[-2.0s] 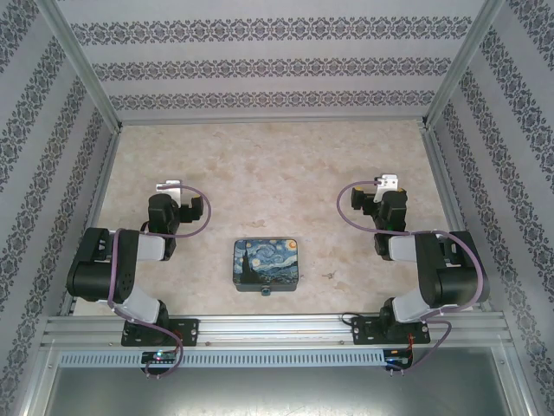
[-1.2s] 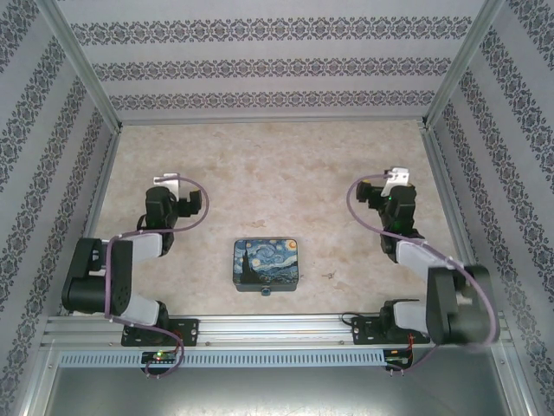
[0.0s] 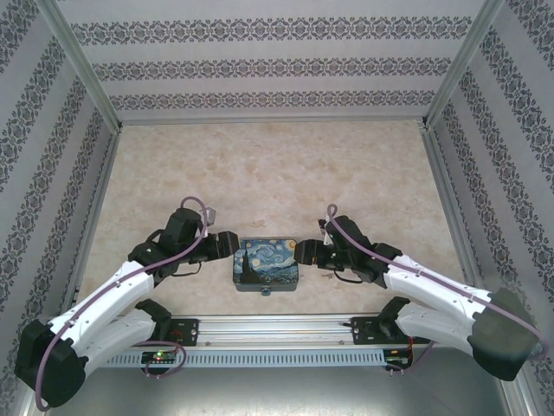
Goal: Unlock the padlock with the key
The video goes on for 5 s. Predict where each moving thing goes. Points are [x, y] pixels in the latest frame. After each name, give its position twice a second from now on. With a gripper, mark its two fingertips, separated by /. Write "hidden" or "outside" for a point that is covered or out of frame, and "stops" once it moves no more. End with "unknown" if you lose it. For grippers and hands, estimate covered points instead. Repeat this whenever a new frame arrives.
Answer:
Starry Night tin box: [266, 264] [266, 262] [274, 235] [274, 226] stops
small blue padlock: [266, 291] [266, 289] [274, 260] [271, 249] stops
robot's left gripper: [222, 247]/[238, 243] [235, 258]/[246, 256] [248, 229]/[259, 226] [248, 215]/[263, 212] [246, 220]/[264, 216] [245, 223]/[263, 217] [229, 212]/[251, 204] [228, 222]/[251, 212] stops
robot's right gripper: [296, 253]/[312, 256] [291, 253]/[299, 255] [300, 226]/[304, 228] [297, 215]/[306, 220] [293, 209]/[306, 217] [287, 201]/[300, 209] [323, 187]/[341, 205] [329, 243]/[344, 249] [327, 266]/[342, 269] [321, 276]/[336, 279] [315, 275]/[331, 278]

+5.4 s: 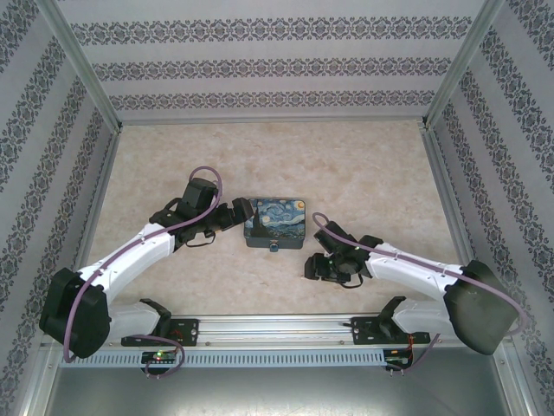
small metal keys on a ring: hidden hidden hidden hidden hidden hidden hidden hidden [319, 263] [308, 236] [297, 209]
robot's left gripper: [226, 223]/[250, 212] [226, 223]/[250, 212] [226, 223]/[250, 212] [226, 224]/[251, 212] [227, 224]/[251, 213] [227, 225]/[251, 213] [227, 225]/[251, 213] [228, 225]/[252, 213] [233, 224]/[255, 210] [246, 215]/[262, 196] [265, 203]/[268, 187]
robot's right gripper: [309, 274]/[325, 276] [314, 268]/[329, 267] [318, 272]/[333, 269] [319, 273]/[331, 270] [318, 268]/[332, 264] [321, 274]/[333, 271] [322, 273]/[330, 271] [320, 268]/[321, 268] [321, 256]/[322, 256] [310, 240]/[311, 240] [295, 196]/[296, 196]

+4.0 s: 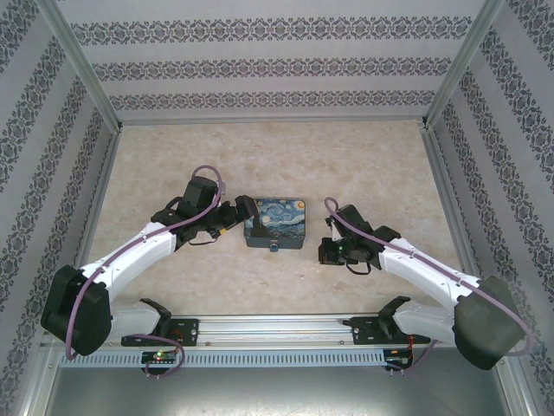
small metal keys on a ring: [319, 263] [308, 236] [297, 209] [288, 188] [286, 191] [285, 193] [287, 191] [307, 212] [300, 211] [293, 209] [286, 207]
robot's left gripper: [233, 224]/[256, 210] [246, 215]/[262, 196] [265, 203]/[268, 186] [280, 198]/[280, 182] [285, 190]/[283, 175] [283, 190]/[281, 178] [281, 197]/[279, 178] [263, 205]/[271, 182] [262, 215]/[273, 193] [275, 211]/[280, 199] [274, 206]/[278, 194]
robot's right gripper: [321, 256]/[322, 256] [310, 239]/[310, 239] [295, 196]/[296, 196] [290, 182]/[290, 182] [282, 186]/[282, 186] [288, 190]/[288, 191] [290, 189]/[290, 189] [309, 209]/[310, 210] [297, 215]/[298, 216] [290, 204]/[290, 205] [288, 203]/[289, 204]

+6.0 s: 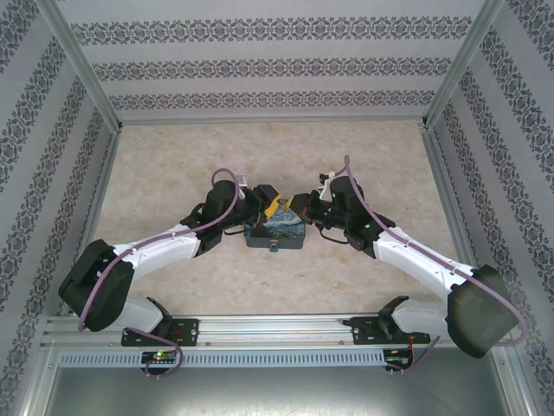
small metal keys on a ring: [284, 206] [283, 206] [284, 206] [284, 206] [284, 206] [283, 204] [283, 198] [284, 192] [280, 186] stops
robot's left gripper: [278, 203]/[281, 194] [280, 204]/[283, 196] [281, 202]/[283, 198] [281, 203]/[283, 198] [280, 203]/[283, 195] [284, 201]/[284, 201] [284, 201]/[284, 201] [283, 189]/[283, 188] [279, 180]/[279, 180] [277, 178]/[277, 178] [273, 190]/[278, 173]
robot's right gripper: [288, 204]/[288, 204] [287, 205]/[288, 205] [288, 204]/[288, 205] [288, 204]/[288, 205] [287, 205]/[288, 205] [287, 204]/[288, 205] [297, 189]/[310, 207] [313, 185]/[323, 205] [285, 183]/[289, 191] [282, 185]/[283, 188] [287, 186]/[287, 186]

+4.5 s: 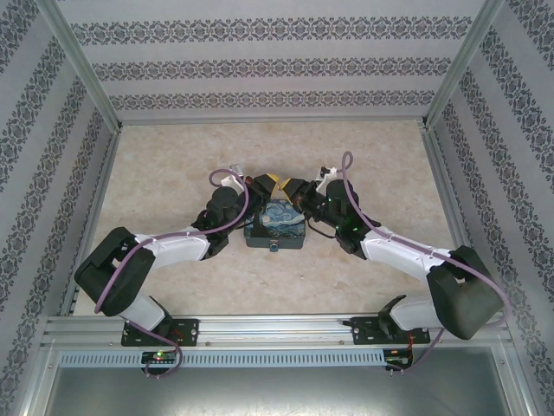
small metal keys on a ring: [280, 185] [282, 186] [285, 195] [283, 199] [282, 203] [280, 206] [280, 206] [281, 207] [306, 255] [308, 273] [308, 278]
robot's left gripper: [277, 178]/[277, 178] [272, 190]/[278, 174] [275, 193]/[282, 186] [279, 198]/[282, 195] [280, 198]/[280, 198] [274, 203]/[276, 201] [272, 203]/[273, 200] [274, 200]/[276, 196] [266, 202]/[270, 197] stops
robot's right gripper: [282, 185]/[283, 188] [287, 186]/[287, 186] [289, 195]/[289, 195] [286, 201]/[287, 202] [285, 204]/[285, 204] [285, 205]/[285, 206] [286, 205]/[286, 206] [286, 206]/[287, 206] [311, 253]/[311, 253] [308, 263]/[318, 267] [312, 268]/[326, 270]

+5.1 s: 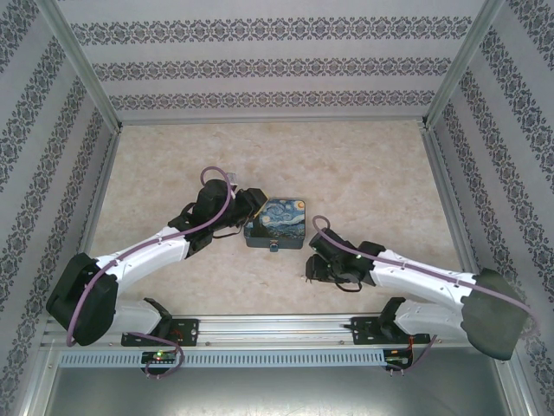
robot's right gripper: [311, 271]/[324, 272] [305, 275]/[318, 274] [310, 284]/[325, 281] [306, 281]/[319, 277] [306, 278]/[320, 274] [311, 281]/[323, 278] [310, 279]/[321, 276] [311, 278]/[319, 276] [315, 276]/[315, 276] [321, 280]/[321, 280] [319, 273]/[320, 273]

